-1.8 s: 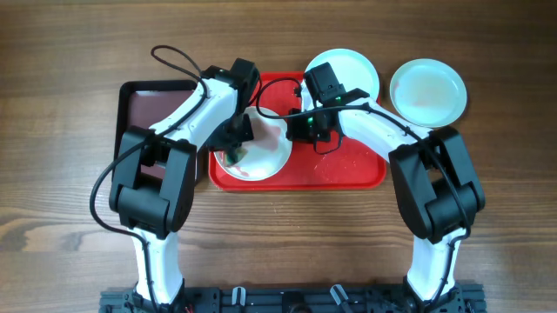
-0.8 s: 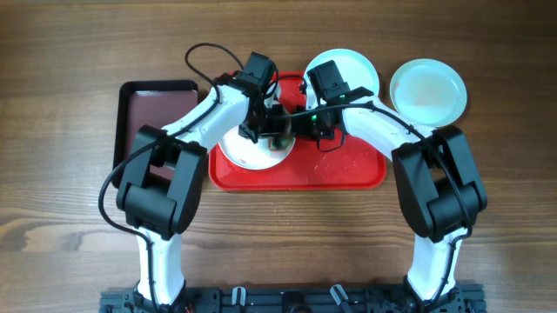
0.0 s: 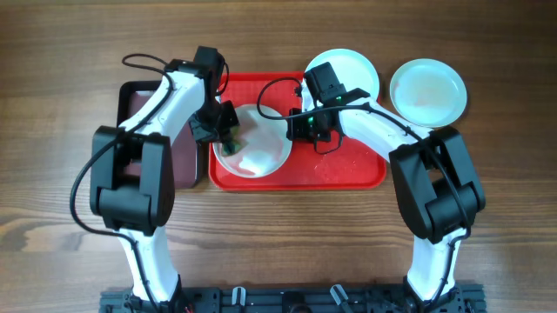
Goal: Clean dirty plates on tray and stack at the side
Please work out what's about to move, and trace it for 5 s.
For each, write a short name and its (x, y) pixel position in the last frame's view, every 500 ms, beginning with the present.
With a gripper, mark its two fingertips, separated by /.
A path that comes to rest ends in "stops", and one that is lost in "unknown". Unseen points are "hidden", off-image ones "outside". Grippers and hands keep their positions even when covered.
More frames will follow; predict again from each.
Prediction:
white plate: (252, 141) (250, 137) (258, 129) (271, 116) (280, 102) (283, 91) (304, 89) (355, 87) (407, 85) (441, 85) (429, 91)
green and yellow sponge: (229, 143) (220, 117) stops
robot's left gripper: (227, 140)/(227, 140) (213, 103)/(213, 103) (213, 107)/(213, 107) (218, 108)/(218, 108) stops
robot's right gripper: (289, 135)/(289, 135) (279, 138)/(287, 139) (300, 141)/(301, 141) (324, 123)/(325, 123) (324, 112)/(325, 112) (312, 98)/(313, 98) (311, 99)/(311, 99) (305, 116)/(305, 116) (421, 89)/(421, 89) (476, 108)/(476, 108) (426, 83)/(442, 94)

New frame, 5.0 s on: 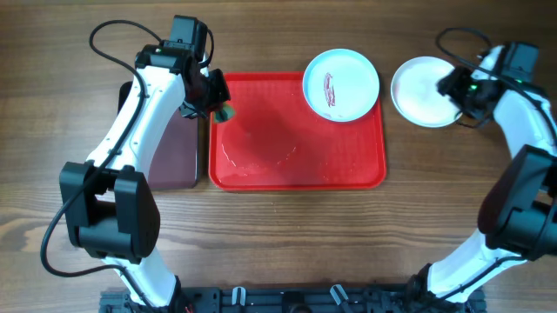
light blue plate: (341, 84) (341, 85) (340, 86) (316, 124) (312, 132) (303, 128) (283, 126) (275, 122) (273, 126) (271, 131) (268, 133)
green and yellow sponge: (223, 113) (223, 113) (223, 113) (223, 113) (223, 113) (223, 113) (225, 113) (234, 116) (244, 129) (253, 143) (259, 137)
robot's left gripper: (219, 105)/(219, 105) (219, 105)/(219, 105) (219, 105)/(219, 105) (219, 105)/(219, 105) (219, 105)/(219, 105) (219, 105)/(219, 105) (219, 105)/(219, 105) (238, 108)/(238, 108) (253, 123)/(253, 123) (251, 142)/(251, 142) (271, 133)/(271, 133)
robot's right gripper: (433, 83)/(449, 95) (367, 95)/(376, 98) (367, 111)/(369, 111) (344, 136)/(350, 136) (335, 109)/(349, 104) (339, 119)/(339, 119) (310, 126)/(315, 127) (312, 124)/(313, 124) (310, 125)/(310, 125) (305, 135)/(305, 135) (303, 136)/(304, 136)

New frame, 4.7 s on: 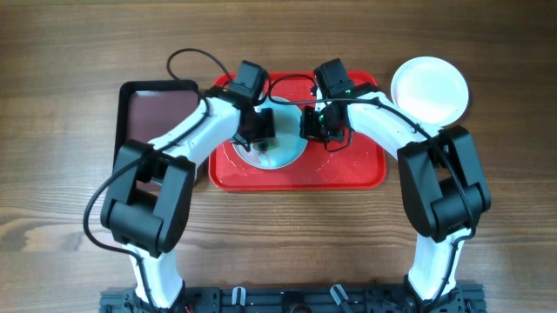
green and yellow sponge: (262, 143) (258, 134) (258, 152) (263, 131) (261, 133) (258, 141) (265, 145) (270, 139) (254, 143) (272, 144) (279, 140)
robot's left gripper: (265, 135)/(265, 135) (253, 126)/(253, 126) (259, 148)/(259, 148) (268, 127)/(268, 127) (269, 130)/(269, 130) (271, 122)/(271, 122) (266, 146)/(266, 146) (270, 130)/(270, 130) (236, 136)/(236, 136) (287, 157)/(287, 157) (273, 133)/(273, 133)

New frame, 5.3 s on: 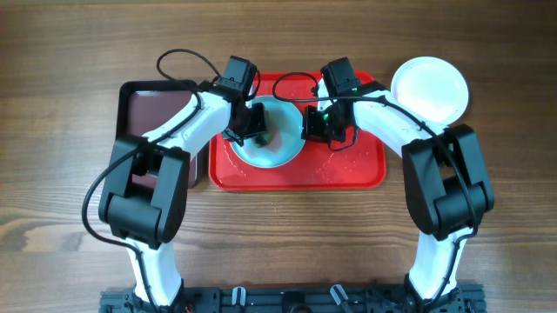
light blue plate: (267, 131) (267, 132) (267, 134) (271, 131) (292, 123) (328, 102) (346, 89) (352, 83) (342, 89) (336, 103) (337, 113)
green and yellow sponge: (259, 137) (252, 131) (238, 110) (222, 107) (224, 108) (231, 111) (231, 116) stops
robot's left gripper: (255, 132)/(255, 132) (244, 136)/(244, 136) (237, 103)/(237, 103) (218, 99)/(218, 99) (220, 100)/(220, 100) (227, 101)/(228, 101) (228, 108)/(228, 108) stops
robot's right gripper: (304, 136)/(304, 136) (304, 136)/(304, 136) (303, 133)/(305, 133) (303, 125)/(303, 125) (334, 112)/(335, 112) (366, 103)/(366, 103) (370, 92)/(371, 92) (370, 86)/(370, 86) (367, 88)/(367, 88) (362, 106)/(362, 106) (360, 109)/(360, 109)

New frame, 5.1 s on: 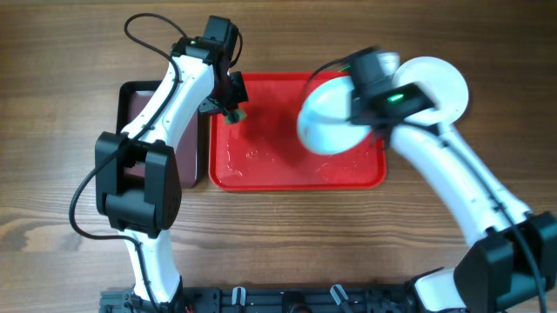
light blue plate: (337, 116) (389, 100) (427, 91) (427, 91) (429, 96) (427, 105) (425, 116) stops
green and yellow sponge: (234, 116) (234, 116) (234, 116) (235, 114) (240, 115) (238, 116) (233, 118) (175, 120) (165, 134) stops
robot's left gripper: (231, 107)/(231, 107) (231, 107)/(231, 107) (231, 107)/(232, 106) (232, 106)/(232, 106) (238, 106)/(238, 106) (238, 106)/(238, 106) (231, 109)/(232, 109) (165, 108)/(165, 108) (160, 131)/(179, 129) (129, 90)/(175, 84) (126, 79)/(173, 71)
robot's right gripper: (381, 104)/(381, 104) (477, 92)/(477, 92) (457, 101)/(467, 108) (433, 94)/(449, 104) (410, 115)/(426, 124) (402, 138)/(417, 146) (409, 103)/(432, 111) (351, 100)/(378, 99) (351, 100)/(379, 99) (351, 97)/(379, 96) (387, 92)/(439, 77)

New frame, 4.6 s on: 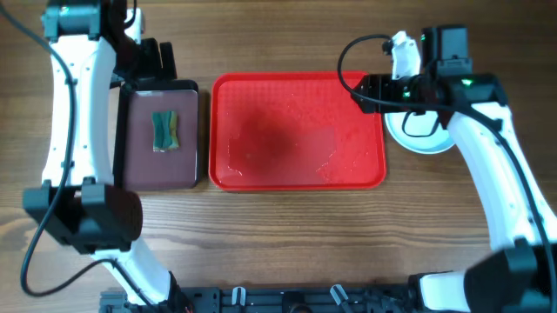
robot's left gripper: (125, 82)/(172, 75) (126, 79)/(173, 71) (126, 79)/(174, 71) (127, 79)/(174, 71) (127, 79)/(174, 71) (127, 79)/(174, 71) (110, 71)/(163, 63) (19, 148)/(101, 137) (102, 156)/(161, 154) (122, 157)/(175, 157) (135, 159)/(184, 160)
robot's right gripper: (353, 93)/(382, 91) (389, 100)/(441, 85) (399, 82)/(456, 71) (389, 144)/(441, 129) (376, 167)/(422, 155) stops

